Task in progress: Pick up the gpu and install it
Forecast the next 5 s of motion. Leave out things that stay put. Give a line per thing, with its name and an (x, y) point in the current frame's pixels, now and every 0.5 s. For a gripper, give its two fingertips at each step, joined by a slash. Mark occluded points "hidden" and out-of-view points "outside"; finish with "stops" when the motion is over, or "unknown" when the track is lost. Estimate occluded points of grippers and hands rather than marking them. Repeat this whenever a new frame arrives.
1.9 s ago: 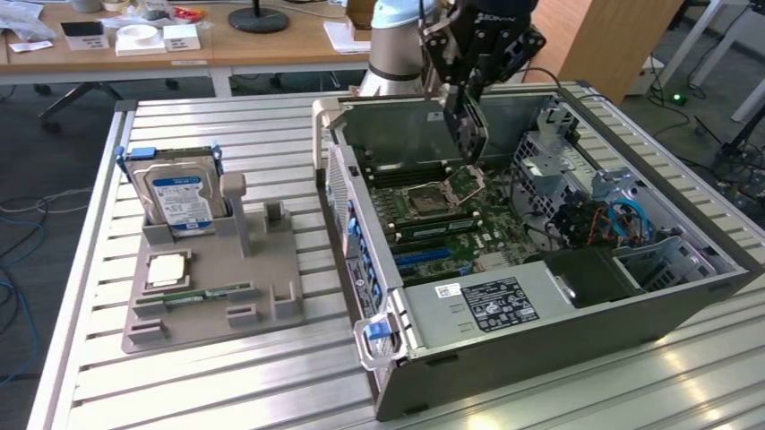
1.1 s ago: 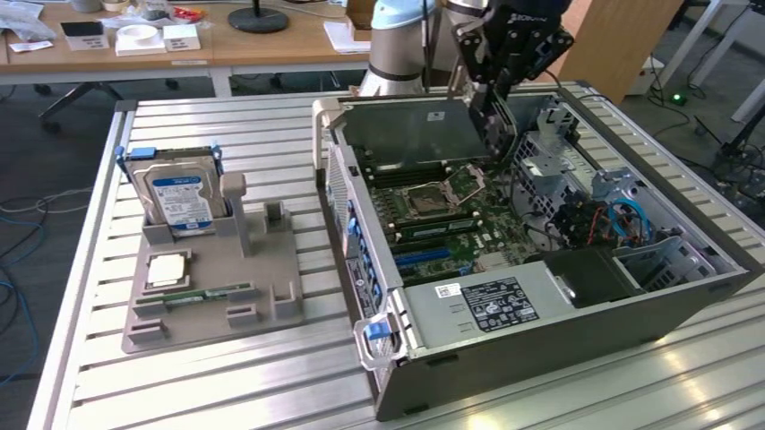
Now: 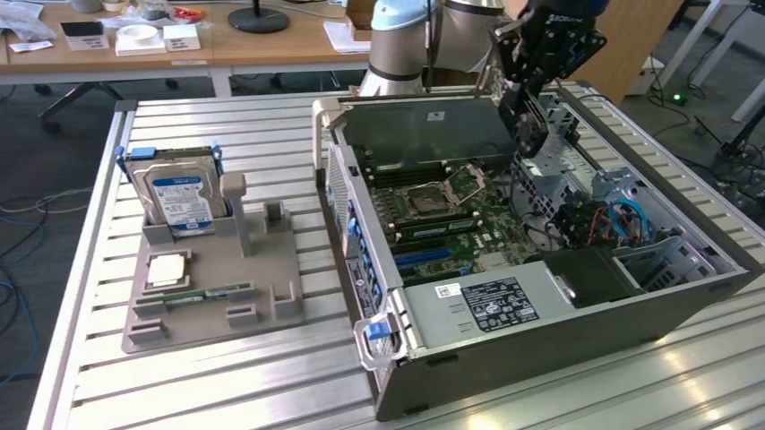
graphics card: (520, 113) (532, 112) (541, 111) (547, 111) (552, 111) (557, 111) stops
gripper: (524, 104)/(512, 104) (536, 103)/(524, 103) (547, 103)/(536, 103) (557, 102)/(546, 103) (563, 103)/(551, 104) stops

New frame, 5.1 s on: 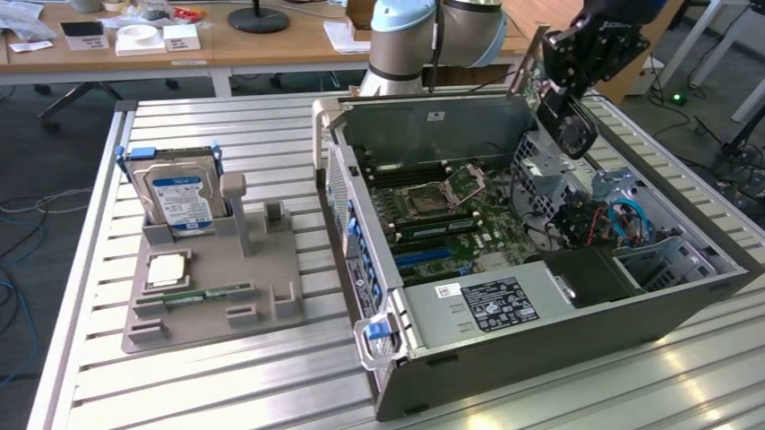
graphics card: (558, 110) (556, 109) (554, 108) (552, 107) (549, 106) (547, 106) (546, 106) (544, 106) stops

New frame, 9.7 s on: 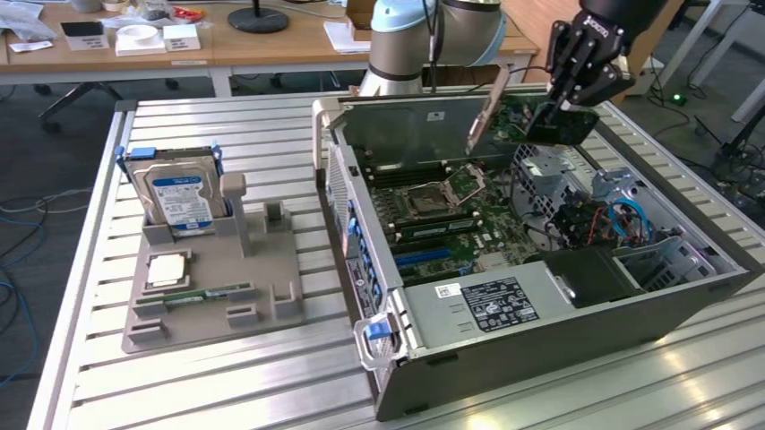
graphics card: (533, 118) (534, 122) (535, 126) (536, 129) (535, 133) (531, 135) (526, 138) (522, 140) (519, 141) (515, 141) (512, 142)
gripper: (547, 115)/(553, 123) (547, 117)/(554, 125) (548, 120)/(555, 128) (549, 122)/(556, 130) (549, 124)/(556, 132) (547, 124)/(554, 132) (537, 130)/(544, 138) (534, 133)/(541, 141) (534, 133)/(540, 141) (533, 133)/(539, 141) (526, 134)/(533, 142)

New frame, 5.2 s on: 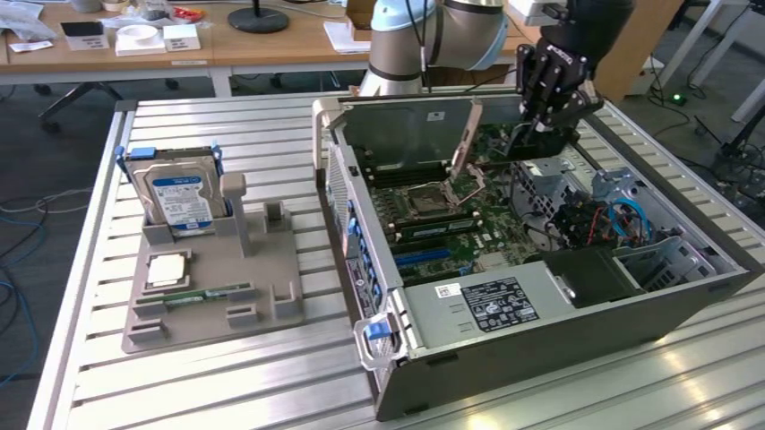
graphics card: (510, 142) (507, 142) (503, 142) (502, 142) (497, 143) (488, 145) (486, 146) (484, 147) (482, 149) (479, 153) (476, 158)
gripper: (523, 134)/(530, 142) (517, 134)/(524, 143) (517, 135)/(523, 143) (517, 135)/(523, 143) (510, 135)/(517, 143) (501, 136)/(508, 145) (499, 138)/(505, 146) (496, 141)/(502, 149) (496, 141)/(502, 149) (494, 146)/(499, 154) (490, 152)/(495, 160)

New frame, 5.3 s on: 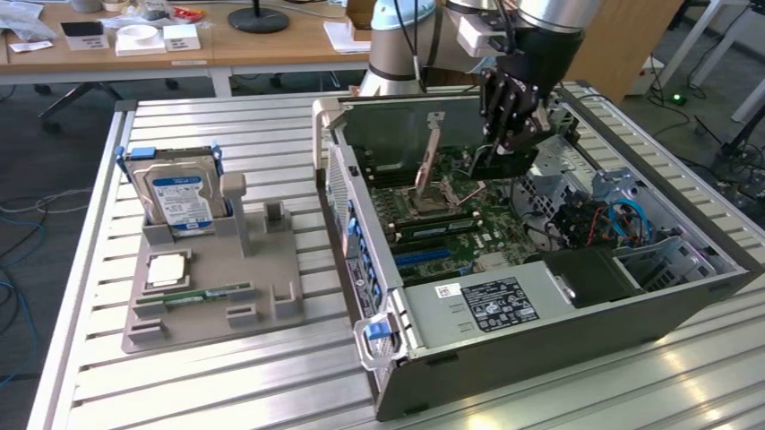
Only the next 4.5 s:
graphics card: (475, 161) (473, 168) (471, 174) (468, 180) (465, 187) (460, 193) (458, 197) (455, 201) (452, 205) (451, 208)
gripper: (487, 155)/(493, 164) (485, 161)/(490, 169) (485, 167)/(490, 175) (482, 173)/(487, 181) (478, 179)/(483, 188) (474, 185)/(479, 193) (471, 191)/(475, 199) (468, 194)/(473, 203) (465, 197)/(470, 206) (463, 202)/(467, 211)

